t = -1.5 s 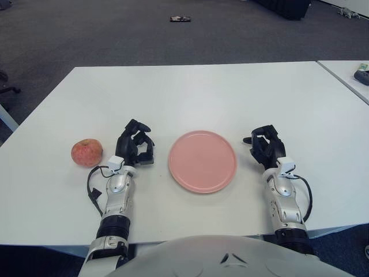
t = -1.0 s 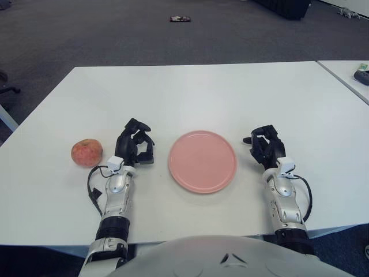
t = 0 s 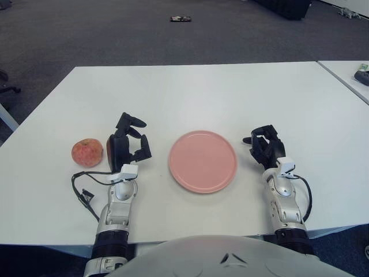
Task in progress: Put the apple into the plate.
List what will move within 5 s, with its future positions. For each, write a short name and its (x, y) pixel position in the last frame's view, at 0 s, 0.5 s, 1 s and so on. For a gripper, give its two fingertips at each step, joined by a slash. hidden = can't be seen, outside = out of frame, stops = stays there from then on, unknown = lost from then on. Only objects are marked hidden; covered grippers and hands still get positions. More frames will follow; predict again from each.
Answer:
red apple: (87, 153) (87, 153) (87, 153) (87, 153) (87, 153) (88, 152) (88, 152) (89, 152) (89, 151) (89, 147) (88, 143)
left gripper: (144, 135)/(146, 125) (127, 136)/(131, 126) (111, 137)/(116, 126) (94, 137)/(100, 127) (93, 133)/(86, 125) (101, 138)/(79, 120) (109, 144)/(72, 116) (113, 148)/(71, 115) (115, 148)/(76, 115) (115, 144)/(79, 113) (114, 142)/(79, 110)

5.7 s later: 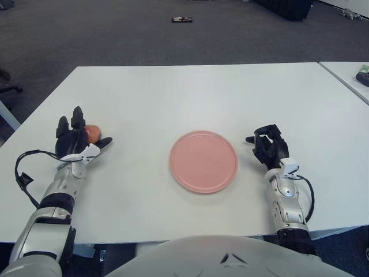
red apple: (87, 137) (88, 137) (89, 136) (89, 136) (90, 137) (90, 138) (88, 138) (88, 137) (88, 138) (93, 134) (105, 123)
left gripper: (112, 138)/(78, 107) (112, 138)/(85, 110) (111, 138)/(92, 114) (109, 140)/(98, 119) (108, 143)/(102, 122) (107, 144)/(103, 123) (106, 144)/(102, 123) (105, 144)/(101, 122) (106, 144)/(101, 123) (111, 141)/(105, 120) (122, 131)/(116, 109)

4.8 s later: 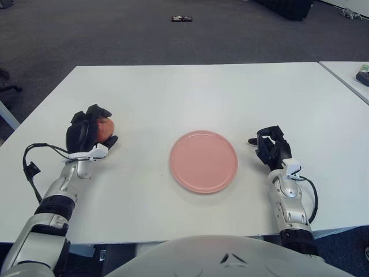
red apple: (100, 129) (113, 114) (127, 108) (150, 109) (174, 119) (184, 129) (188, 139) (191, 149) (197, 154) (199, 155) (201, 155)
left gripper: (118, 137)/(111, 115) (129, 123)/(124, 99) (142, 118)/(140, 94) (162, 122)/(165, 98) (180, 134)/(190, 112) (187, 146)/(201, 127) (188, 157)/(205, 139) (189, 167)/(209, 152) (194, 171)/(215, 157) (196, 172)/(216, 158) (199, 172)/(219, 157)

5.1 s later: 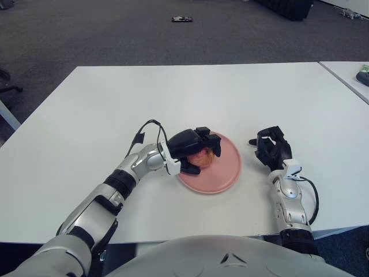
left gripper: (200, 172)/(219, 156) (204, 174)/(225, 144) (208, 176)/(229, 133) (207, 176)/(225, 127) (202, 167)/(213, 117) (188, 143)/(180, 94) (174, 118)/(146, 71) (157, 115)/(137, 83) (140, 117)/(133, 105) (143, 119)/(141, 113) (149, 120)/(148, 116)

